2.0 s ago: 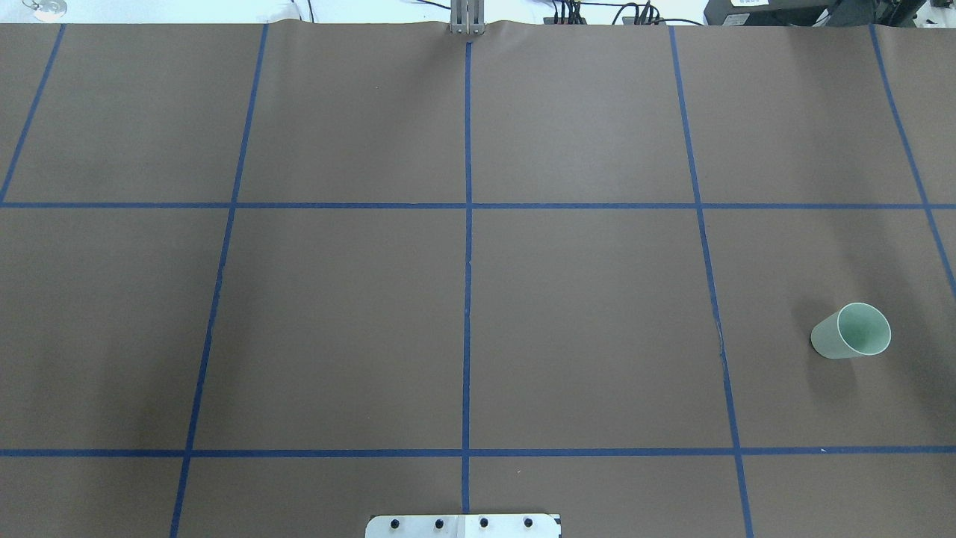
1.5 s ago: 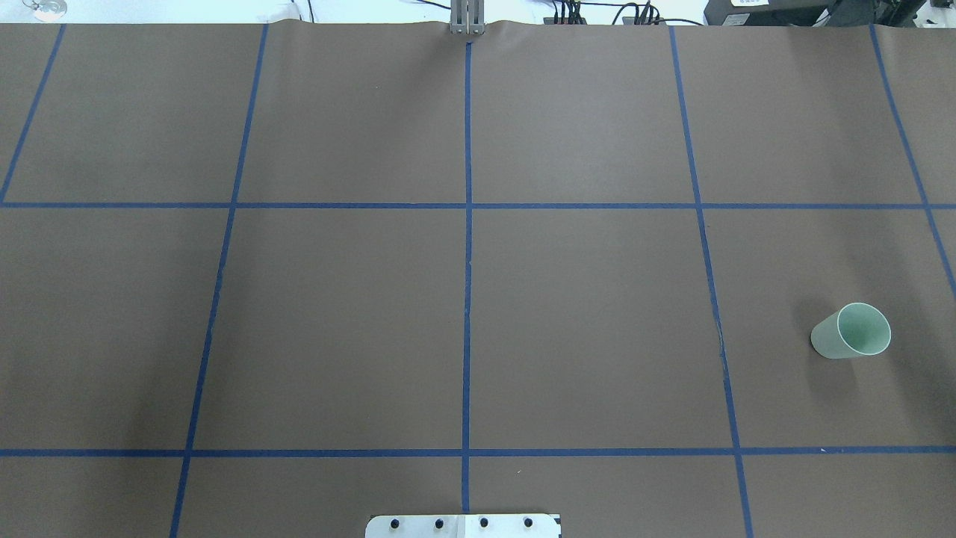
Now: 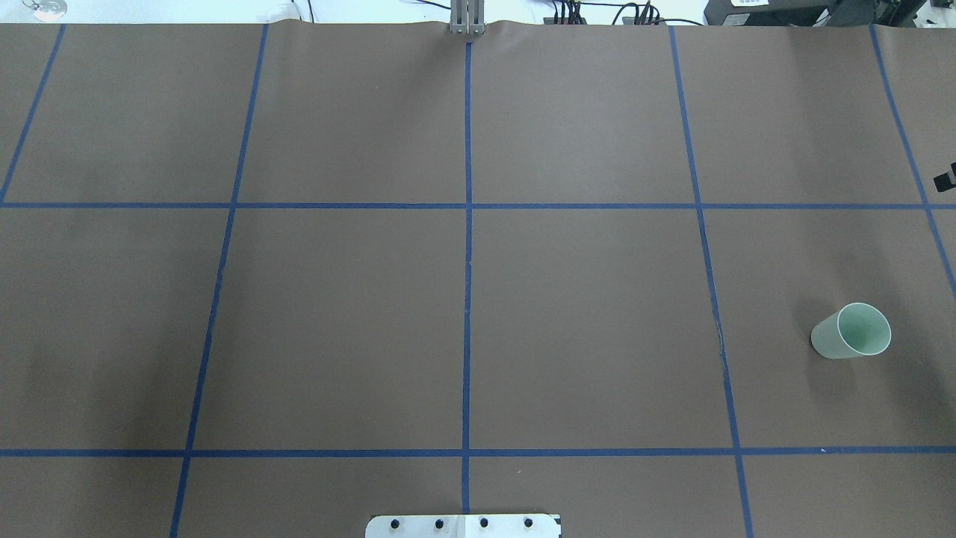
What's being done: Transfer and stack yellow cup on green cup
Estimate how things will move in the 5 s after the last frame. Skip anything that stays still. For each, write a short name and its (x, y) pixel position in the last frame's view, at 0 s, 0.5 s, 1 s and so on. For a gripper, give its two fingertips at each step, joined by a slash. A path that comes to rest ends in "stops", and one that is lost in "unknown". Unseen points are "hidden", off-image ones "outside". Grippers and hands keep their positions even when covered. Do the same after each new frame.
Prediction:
robot's right gripper: (940, 186)/outside (936, 186)/outside (911, 198)/outside (884, 203)/(932, 195) (875, 198)/(922, 188) (864, 201)/(910, 191) (859, 198)/(905, 187) (853, 192)/(898, 181) stops

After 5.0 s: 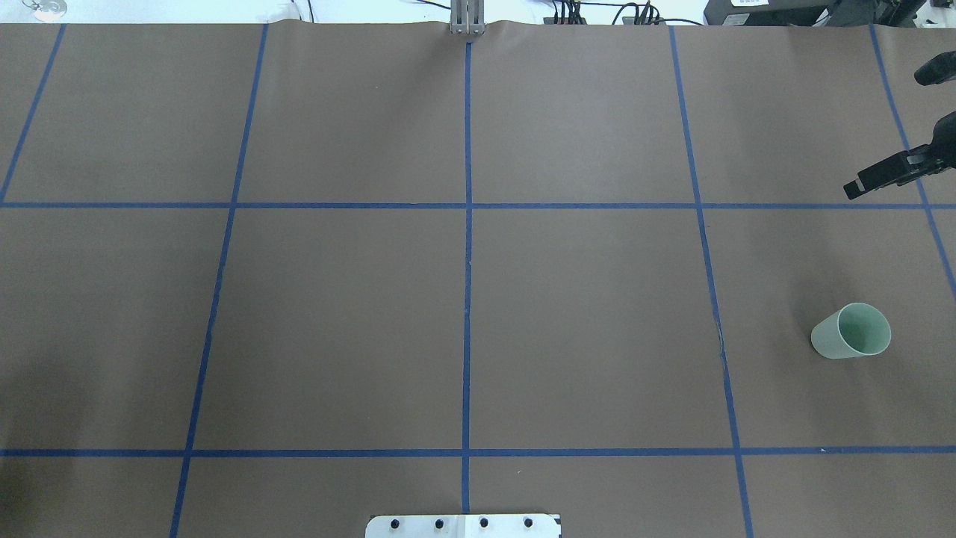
yellow cup: hidden hidden hidden hidden hidden hidden hidden hidden (233, 93) (346, 127) (485, 170)
robot's left gripper: outside outside outside outside outside outside outside (28, 96)/(68, 75) (238, 112)/(280, 104) (398, 165)/(439, 171) (501, 188)/(541, 200)
robot's right gripper: (849, 194)/(895, 181) (849, 193)/(895, 180) (843, 185)/(889, 172) (843, 179)/(889, 166) (845, 174)/(893, 164) (840, 167)/(891, 162) (838, 167)/(889, 166) (832, 163)/(884, 165) (815, 138)/(866, 142) (803, 123)/(855, 127) (757, 105)/(808, 114)

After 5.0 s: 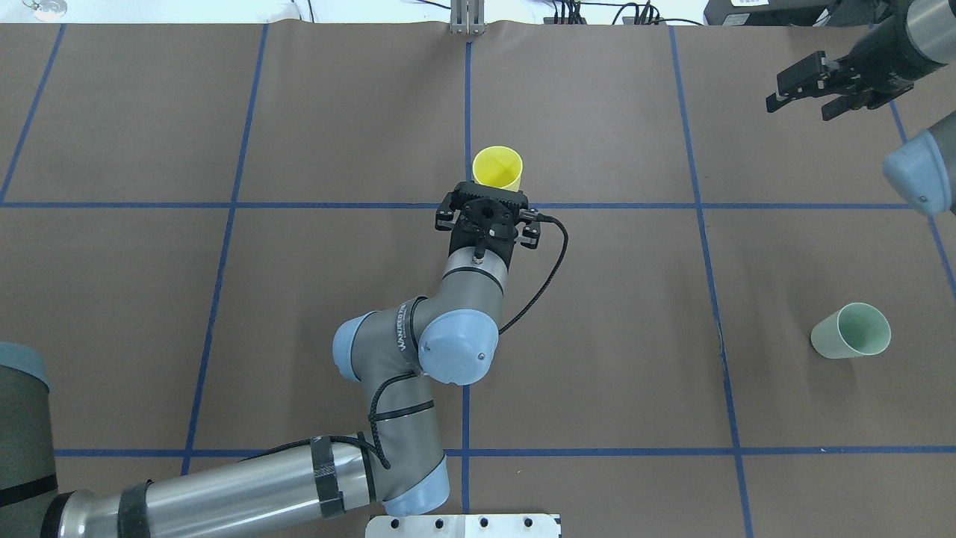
yellow cup: (497, 173) (582, 180) (607, 177) (626, 173) (633, 171) stops
robot's left gripper: (510, 189)/(550, 202) (565, 189)/(603, 210) (587, 182)/(624, 205) (599, 180)/(635, 205) (606, 177)/(642, 203) stops
robot's right gripper: (750, 104)/(802, 113) (691, 104)/(742, 114) (650, 127)/(701, 136) (638, 151)/(687, 160) (642, 164)/(686, 173) (648, 169)/(685, 177) (649, 172)/(683, 179) (651, 174)/(676, 180) (647, 174)/(674, 179) (649, 176)/(669, 181) (657, 180)/(660, 181)

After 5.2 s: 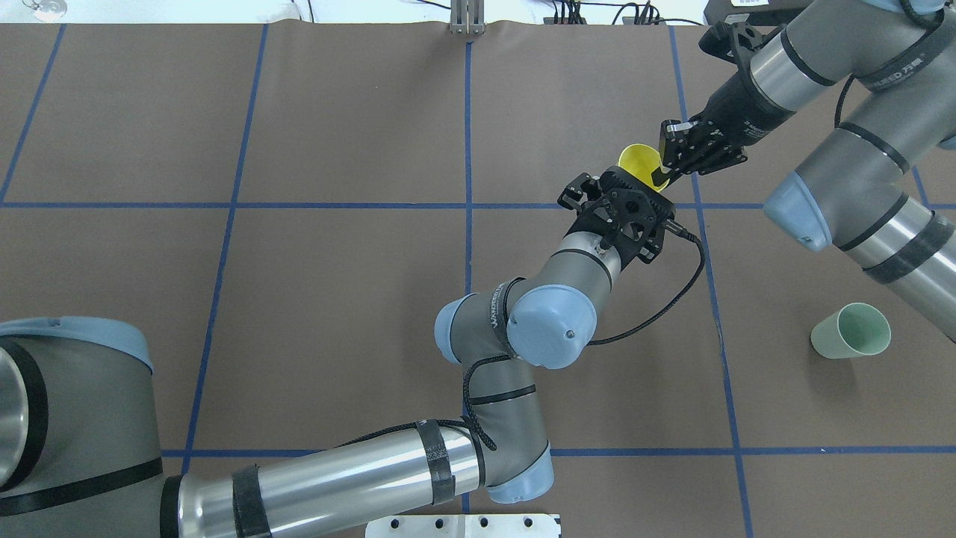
yellow cup: (638, 170) (645, 172) (678, 167) (749, 163) (820, 195) (840, 234) (853, 263) (860, 282) (867, 294) (884, 310) (886, 315)
robot's left gripper: (613, 178)/(649, 204) (621, 184)/(664, 214) (620, 182)/(669, 216) (620, 180)/(670, 215) (603, 146)/(655, 176) (536, 89)/(589, 107) (461, 74)/(511, 82) (377, 68)/(425, 68) (292, 62)/(340, 58) (227, 60)/(278, 57) (213, 59)/(264, 59)
robot's right gripper: (656, 182)/(659, 183) (662, 176)/(666, 177) (696, 168)/(698, 169) (771, 157)/(773, 158) (849, 195)/(851, 195) (871, 243)/(874, 243) (882, 271)/(884, 272) (885, 283)/(887, 283) (892, 290)/(894, 290) (915, 311)/(918, 311) (915, 313)/(917, 314)

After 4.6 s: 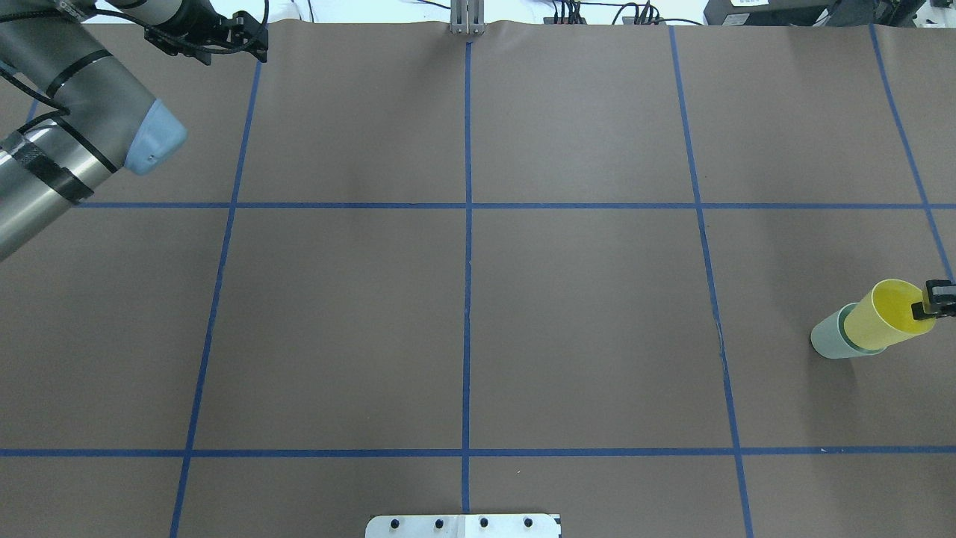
yellow cup: (887, 314) (886, 315) (863, 329) stops
robot's left gripper: (219, 59)/(270, 58) (211, 60)/(262, 60) (192, 60)/(246, 60) (120, 75)/(178, 87) (19, 118)/(73, 130) outside outside outside stops
robot's right gripper: (916, 313)/(919, 313) (914, 313)/(917, 313) (895, 307)/(924, 310) (870, 285)/(931, 291) (859, 219)/(917, 227) (906, 156)/outside outside outside stops

